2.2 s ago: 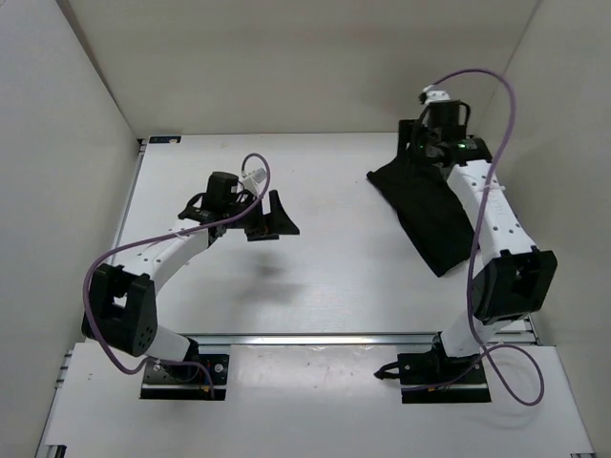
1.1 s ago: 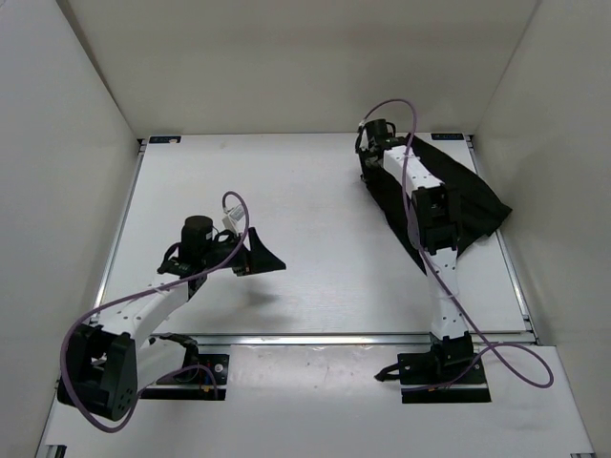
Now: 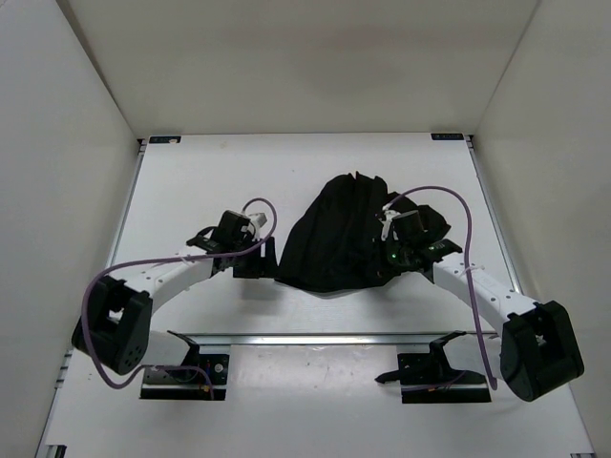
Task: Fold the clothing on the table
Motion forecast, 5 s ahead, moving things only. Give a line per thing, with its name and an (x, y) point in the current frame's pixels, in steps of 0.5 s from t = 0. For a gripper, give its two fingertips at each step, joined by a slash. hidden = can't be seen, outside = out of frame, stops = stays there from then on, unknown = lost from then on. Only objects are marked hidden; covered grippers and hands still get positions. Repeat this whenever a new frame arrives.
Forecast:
black pleated skirt: (355, 235) (355, 235) (360, 233) (350, 224) (317, 222) (289, 231) (286, 232) (293, 226) (311, 214) (298, 235) (297, 234)
robot's left gripper: (259, 275)/(281, 275) (278, 262)/(301, 265) (301, 268)/(301, 268) (334, 162)/(334, 162) (236, 242)/(236, 242) (230, 254)/(230, 254) (224, 255)/(224, 255) (229, 239)/(229, 239) (246, 252)/(246, 252) (248, 291)/(248, 291) (246, 285)/(246, 285)
robot's right gripper: (368, 273)/(368, 273) (368, 275)/(368, 275) (368, 277)/(368, 277) (397, 263)/(406, 264) (368, 277)/(376, 279) (324, 290)/(335, 294) (299, 284)/(309, 290) (331, 246)/(331, 246) (370, 244)/(376, 245) (372, 278)/(379, 281) (359, 281)/(359, 281)

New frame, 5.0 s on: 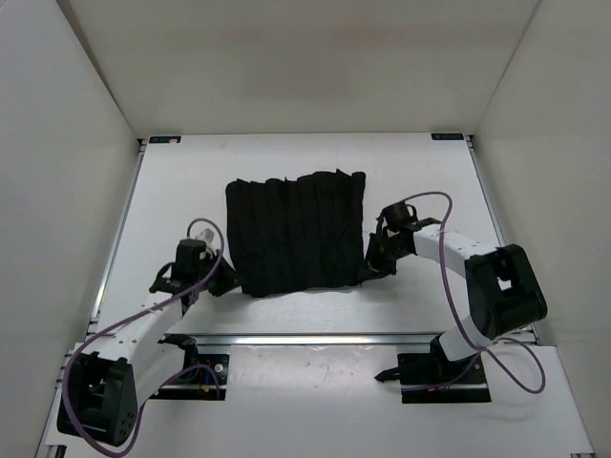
black pleated skirt: (297, 234) (312, 179) (317, 132) (316, 156) (312, 246) (313, 244) (314, 225) (317, 219) (321, 254) (322, 245) (322, 243)
robot's left gripper: (246, 280)/(246, 280) (221, 160)/(221, 160) (245, 142)/(245, 142) (248, 178)/(248, 178) (254, 290)/(254, 290) (245, 279)/(245, 279) (260, 213)/(261, 213) (252, 220)/(253, 220) (253, 270)/(253, 269) (242, 221)/(252, 198) (246, 245)/(262, 226)
robot's right gripper: (359, 278)/(359, 278) (402, 178)/(402, 178) (378, 117)/(378, 117) (385, 181)/(385, 181) (371, 294)/(371, 294) (381, 296)/(381, 296) (376, 201)/(376, 201) (386, 230)/(386, 230) (389, 285)/(389, 285) (386, 203)/(390, 210) (393, 244)/(403, 255)

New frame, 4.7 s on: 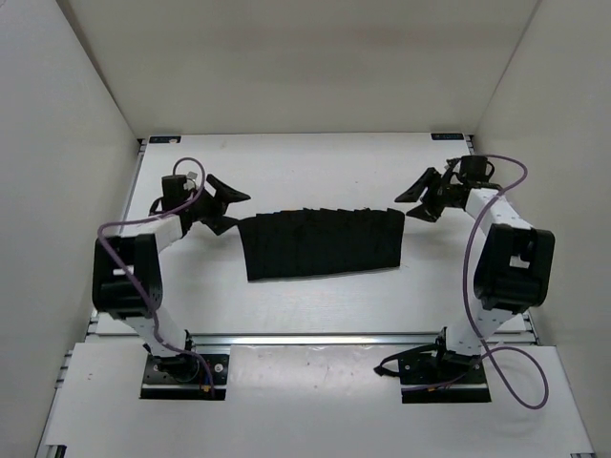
black pleated skirt: (322, 243) (323, 243) (327, 242) (324, 240) (311, 243) (296, 247) (291, 253) (294, 258) (295, 260) (287, 259) (321, 228)
robot's left gripper: (238, 219)/(248, 195) (244, 280)/(263, 260) (248, 271)/(268, 252) (258, 265)/(271, 253) (267, 269)/(272, 265) (271, 269)/(274, 266) (265, 272)/(271, 267) (265, 273)/(271, 268) (265, 273)/(271, 268) (237, 257)/(257, 239) (234, 252)/(253, 234)
robot's right gripper: (397, 202)/(406, 212) (382, 262)/(391, 274) (394, 258)/(396, 261) (393, 233)/(394, 234) (385, 221)/(386, 221) (283, 261)/(284, 261) (266, 272)/(267, 271) (267, 270)/(272, 267) (291, 274)/(291, 274) (278, 272)/(278, 272) (307, 236)/(307, 236)

